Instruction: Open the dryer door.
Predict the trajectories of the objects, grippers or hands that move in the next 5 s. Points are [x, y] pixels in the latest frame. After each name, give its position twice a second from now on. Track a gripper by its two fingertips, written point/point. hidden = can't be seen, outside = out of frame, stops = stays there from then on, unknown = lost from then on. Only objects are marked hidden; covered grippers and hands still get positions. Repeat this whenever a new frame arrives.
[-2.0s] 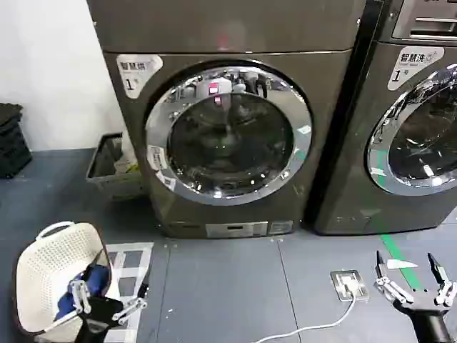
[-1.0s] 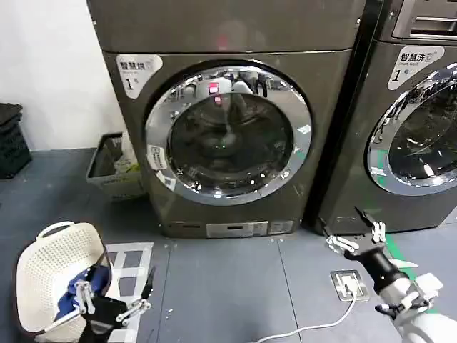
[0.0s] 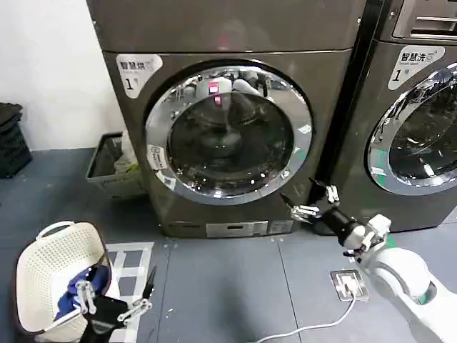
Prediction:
robot's right gripper: [280, 184]/[302, 171] [256, 178]/[277, 164] [234, 172]/[254, 158] [219, 171]/[239, 157] [208, 170]/[227, 155] [196, 166]/[215, 151] [187, 163]/[205, 148] [179, 163]/[197, 147] [169, 166]/[187, 150] [158, 167]/[176, 150] [146, 168]/[165, 151]

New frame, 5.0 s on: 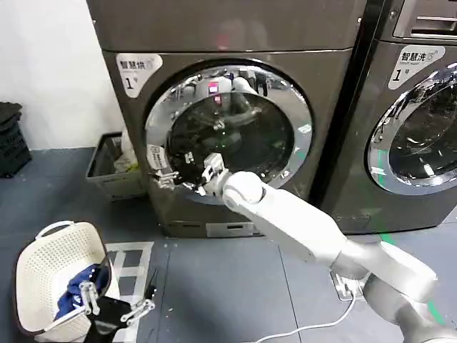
round chrome-rimmed glass dryer door: [228, 136] [228, 136] [228, 137] [227, 140] [227, 145] [227, 150] [229, 156] [231, 164] [234, 167] [242, 173] [260, 186]
robot's left gripper: [122, 253]/[160, 267] [120, 253]/[159, 267] [120, 254]/[158, 267] [118, 252]/[157, 265] [82, 233]/[123, 244] [65, 204]/[105, 215] [84, 186]/[119, 200] [110, 175]/[139, 192] [146, 172]/[170, 194] [178, 176]/[199, 201] [195, 179]/[214, 206]
robot's right gripper: [146, 168]/[165, 151] [142, 168]/[160, 151] [141, 175]/[157, 156] [143, 188]/[158, 167] [149, 199]/[162, 176] [146, 216]/[157, 190] [158, 237]/[166, 208] [180, 249]/[186, 217] [227, 246]/[235, 214] [296, 214]/[314, 191] [414, 219]/[449, 208]

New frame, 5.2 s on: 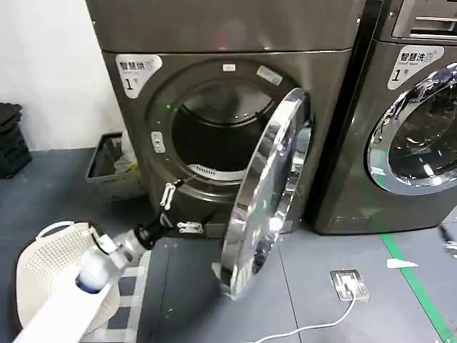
round chrome-rimmed glass dryer door: [266, 191] [274, 196] [284, 200] [300, 204] [340, 207] [379, 206] [391, 196] [392, 190] [391, 186] stops
robot's left gripper: [205, 179]/[224, 207] [231, 183]/[248, 212] [257, 186]/[271, 216] [274, 186]/[288, 216] [302, 184]/[314, 214] [332, 175]/[345, 205] [341, 169]/[355, 197] [338, 163]/[356, 188] [343, 158]/[363, 183] [341, 181]/[361, 209] [295, 197]/[315, 228]

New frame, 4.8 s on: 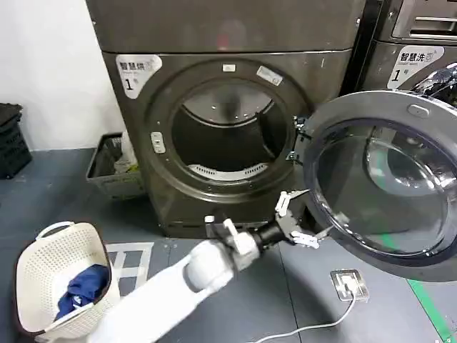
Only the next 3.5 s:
robot's left gripper: [321, 192]/[341, 223] [243, 199]/[264, 226] [166, 193]/[191, 209] [88, 216]/[118, 218] [52, 248]/[83, 241] [39, 270]/[70, 257] [49, 284]/[78, 268] [48, 283]/[77, 267]

